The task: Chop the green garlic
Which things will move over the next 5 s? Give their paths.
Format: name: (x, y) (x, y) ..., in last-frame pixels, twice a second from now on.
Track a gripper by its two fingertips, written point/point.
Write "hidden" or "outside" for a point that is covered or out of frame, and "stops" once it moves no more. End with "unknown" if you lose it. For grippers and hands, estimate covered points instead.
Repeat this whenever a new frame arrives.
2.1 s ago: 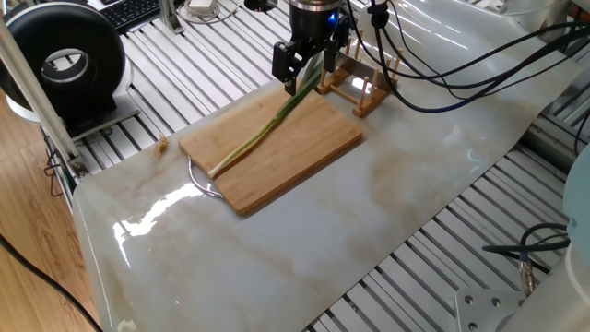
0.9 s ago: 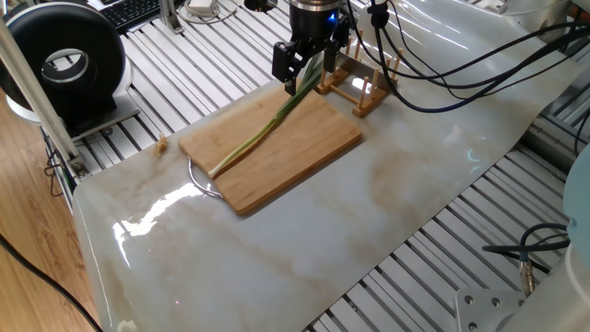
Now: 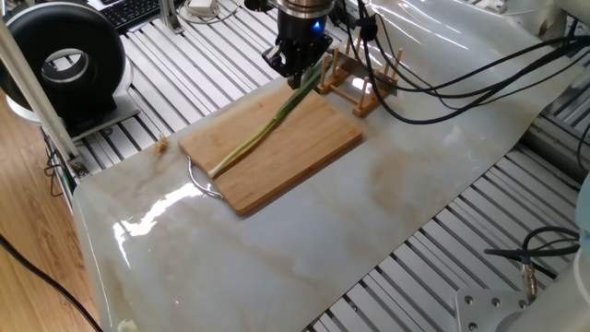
gripper: (293, 85)/(293, 85) (296, 87)/(296, 86) (297, 83)/(297, 83) (305, 83)/(305, 82) (309, 77)/(309, 77) (308, 78)/(309, 78) (308, 88)/(308, 87) (306, 95)/(306, 94) (301, 76)/(306, 71) (302, 61)/(309, 51) (310, 66)/(319, 56)

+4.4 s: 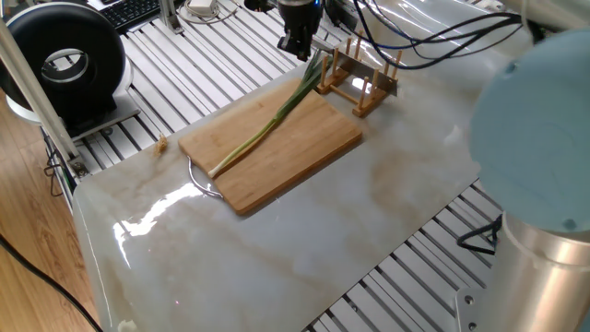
gripper: (302, 62)/(307, 55) (307, 65)/(315, 56) (317, 65)/(325, 55) (330, 59)/(338, 49) (339, 53)/(346, 43) (345, 53)/(351, 45) (346, 55)/(352, 46) (349, 59)/(355, 50) (354, 64)/(360, 55) (355, 67)/(361, 58) (356, 69)/(362, 61)

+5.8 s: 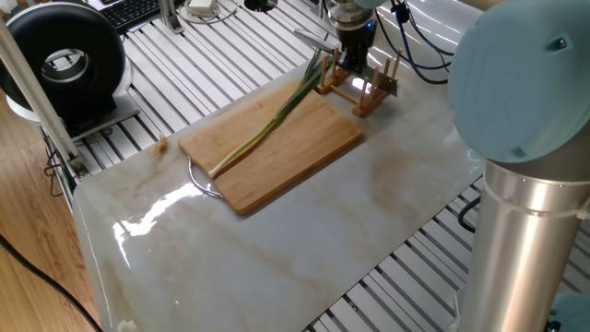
steel cleaver: (352, 66) (352, 66) (352, 66) (352, 66) (352, 66) (352, 66) (353, 66) (354, 66) (355, 59) (349, 41) (341, 31)
gripper: (357, 72)/(363, 65) (358, 74)/(364, 67) (358, 74)/(363, 67) (358, 74)/(363, 67) (358, 74)/(363, 68) (359, 73)/(363, 68) (359, 73)/(362, 70) (362, 70)/(362, 70) (362, 63)/(363, 63) (357, 46)/(358, 45) (346, 35)/(346, 35)

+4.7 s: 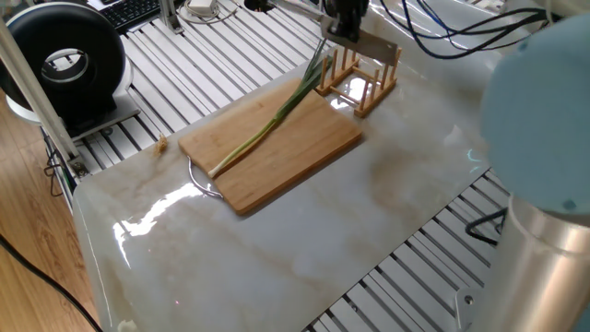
steel cleaver: (347, 33) (336, 30) (306, 50) (289, 62) (268, 77) (261, 81) (262, 76) (260, 80) (260, 86) (262, 91) (264, 94)
gripper: (354, 41)/(354, 40) (342, 36)/(342, 36) (316, 55)/(317, 55) (287, 73)/(288, 73) (270, 84)/(270, 84) (264, 88)/(264, 87) (268, 81)/(268, 81) (267, 82)/(267, 82) (265, 88)/(266, 88) (268, 93)/(269, 93) (271, 97)/(271, 96)

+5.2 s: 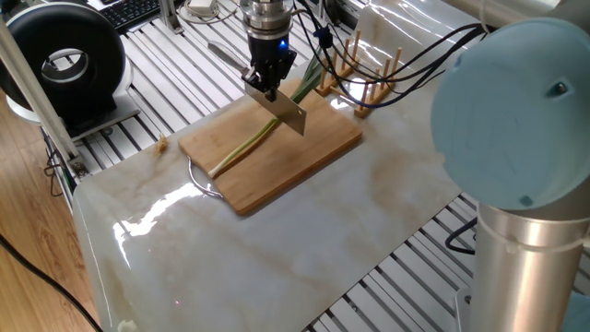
steel cleaver: (265, 95) (263, 98) (261, 100) (260, 101) (255, 103) (250, 110) (249, 111) (242, 118) (236, 122) (229, 126) (226, 129)
gripper: (270, 98)/(271, 98) (268, 101)/(269, 101) (268, 104)/(268, 104) (267, 104)/(267, 104) (259, 107)/(260, 106) (255, 114)/(256, 114) (257, 114)/(257, 113) (248, 121)/(249, 121) (241, 127)/(242, 127) (235, 132)/(236, 131) (231, 135)/(231, 135)

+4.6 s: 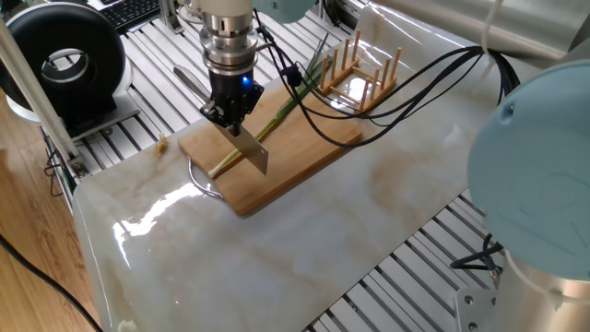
steel cleaver: (229, 126) (225, 129) (223, 131) (221, 133) (220, 133) (218, 135) (216, 137) (216, 137) (224, 131) (229, 128) (229, 129)
gripper: (235, 132)/(235, 132) (230, 136)/(231, 135) (229, 138)/(229, 138) (228, 139)/(229, 139) (227, 140)/(228, 139) (227, 140)/(227, 140) (224, 142)/(225, 142) (222, 145)/(222, 144) (227, 138)/(228, 138) (237, 133)/(237, 132) (237, 135)/(237, 134)

